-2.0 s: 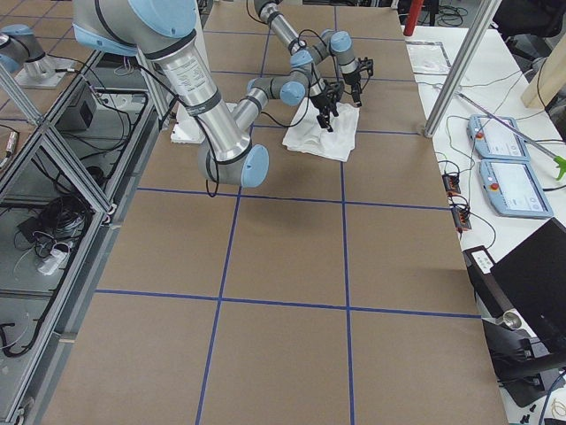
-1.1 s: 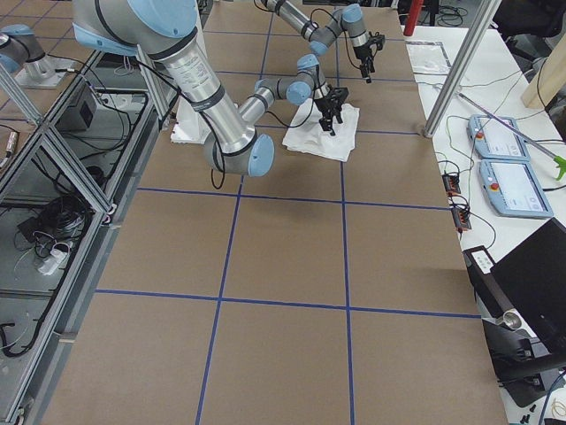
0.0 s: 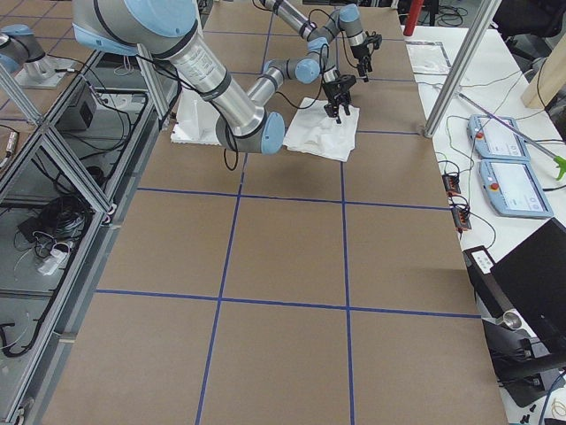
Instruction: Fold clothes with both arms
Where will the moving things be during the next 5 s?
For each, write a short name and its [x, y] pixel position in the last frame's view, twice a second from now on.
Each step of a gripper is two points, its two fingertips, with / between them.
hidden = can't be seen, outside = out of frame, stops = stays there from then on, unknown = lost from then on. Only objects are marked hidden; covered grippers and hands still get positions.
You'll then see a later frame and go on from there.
robot's right gripper: [348, 117]/[340, 124] [348, 125]/[337, 133] [348, 129]/[336, 137] [346, 135]/[345, 136] [352, 145]/[352, 145] [358, 145]/[356, 147] [353, 117]/[345, 127] [338, 125]/[330, 135] [354, 141]/[346, 151] [372, 154]/[365, 164] [371, 139]/[368, 152]

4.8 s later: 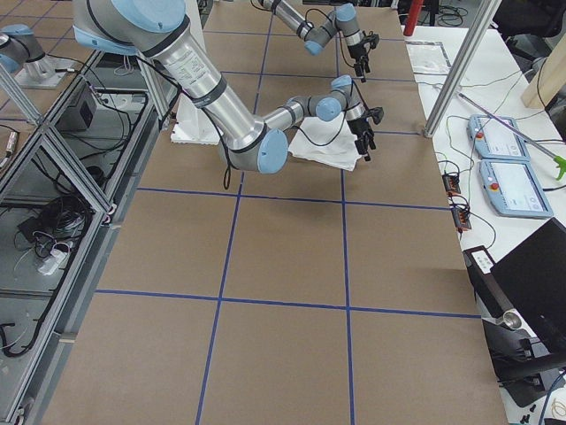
robot's left gripper: [367, 74]/[363, 83] [355, 62]/[350, 71] [345, 30]/[337, 40] [332, 3]/[324, 11] outside/[308, 1] outside/[301, 0] outside/[298, 1] stops
robot's right gripper: [373, 147]/[369, 158] [367, 137]/[367, 151] [357, 155]/[363, 172] [336, 215]/[346, 239] [292, 263]/[296, 294] [275, 273]/[277, 305] [275, 274]/[276, 306] [274, 275]/[276, 306] [275, 274]/[277, 305] stops

